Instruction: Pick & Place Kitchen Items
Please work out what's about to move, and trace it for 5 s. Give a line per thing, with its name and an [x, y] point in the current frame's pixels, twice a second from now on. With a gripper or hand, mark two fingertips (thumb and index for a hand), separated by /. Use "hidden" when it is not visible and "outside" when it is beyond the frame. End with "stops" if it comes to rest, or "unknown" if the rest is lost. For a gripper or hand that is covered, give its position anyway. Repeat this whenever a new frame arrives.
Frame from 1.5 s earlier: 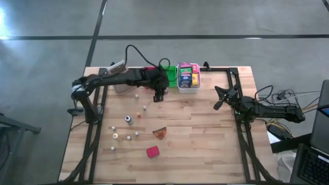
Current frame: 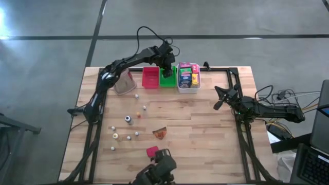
operator's hand: [157, 165]/[153, 161] [157, 165]/[153, 161] [158, 166]/[154, 162] [158, 166]/[154, 162] [158, 166]/[154, 162] [158, 165]/[154, 161] [157, 165]/[152, 160] [151, 173]/[147, 168] [145, 184]/[141, 180] outside outside
robot's left gripper: [169, 63]/[171, 69] [170, 64]/[172, 70] [171, 64]/[173, 71] [171, 65]/[173, 71] [171, 65]/[173, 71] [171, 64]/[173, 71] [170, 63]/[173, 71] [166, 56]/[169, 65] [159, 69]/[160, 79] [156, 91]/[156, 101] [154, 110]/[153, 121]

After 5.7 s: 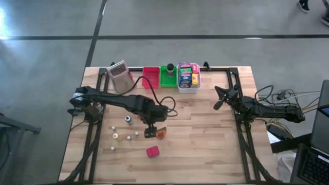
toy pizza slice: [160, 133] [160, 133] [160, 133] [160, 133] [161, 133] [161, 131] [162, 126] [168, 101] [169, 78] [168, 71] [167, 73]
robot's left gripper: [155, 120]/[155, 131] [161, 127]/[160, 137] [162, 124]/[161, 134] [162, 126]/[162, 132] [162, 127]/[162, 130] [162, 128]/[162, 129] [163, 124]/[163, 124] [168, 98]/[168, 98] [167, 68]/[167, 68] [166, 62]/[166, 62] [167, 69]/[167, 69]

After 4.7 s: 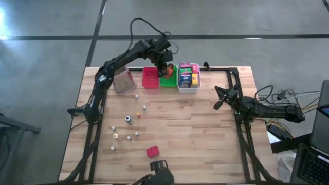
robot's left gripper: [166, 67]/[166, 67] [167, 70]/[167, 70] [166, 69]/[166, 69] [162, 68]/[162, 68] [165, 63]/[165, 63] [167, 68]/[167, 68] [166, 66]/[166, 66] [166, 65]/[168, 65] [168, 60]/[172, 61] [164, 60]/[168, 62] [165, 82]/[166, 87]

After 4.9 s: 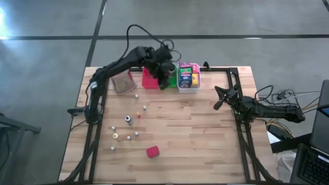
robot's left gripper: [164, 78]/[166, 82] [160, 101]/[160, 107] [152, 121]/[152, 129] [146, 135]/[146, 145] [151, 146]/[152, 156] [151, 148]/[152, 158] [150, 146]/[151, 157] [153, 149]/[154, 161] [154, 147]/[155, 159] [153, 146]/[155, 158] [153, 144]/[153, 156]

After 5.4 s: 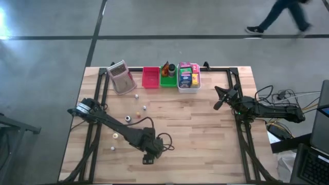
robot's left gripper: [156, 145]/[155, 157] [156, 143]/[156, 155] [156, 143]/[155, 155] [156, 144]/[155, 153] [155, 145]/[155, 154] [155, 145]/[155, 154] [155, 145]/[155, 154] [155, 145]/[155, 153] [155, 145]/[155, 153] [158, 142]/[158, 150] [166, 126]/[166, 134]

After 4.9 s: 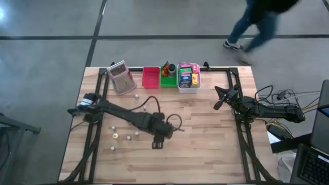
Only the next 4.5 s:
small red box: hidden [167, 109] [167, 98] [167, 86] [168, 79] stops
robot's left gripper: [165, 130]/[165, 138] [170, 105]/[170, 113] [170, 79]/[170, 87] [169, 69]/[169, 76] [170, 75]/[170, 82] [171, 74]/[170, 81] [171, 73]/[170, 80] [170, 73]/[169, 80] [168, 69]/[167, 78] [169, 72]/[169, 82]

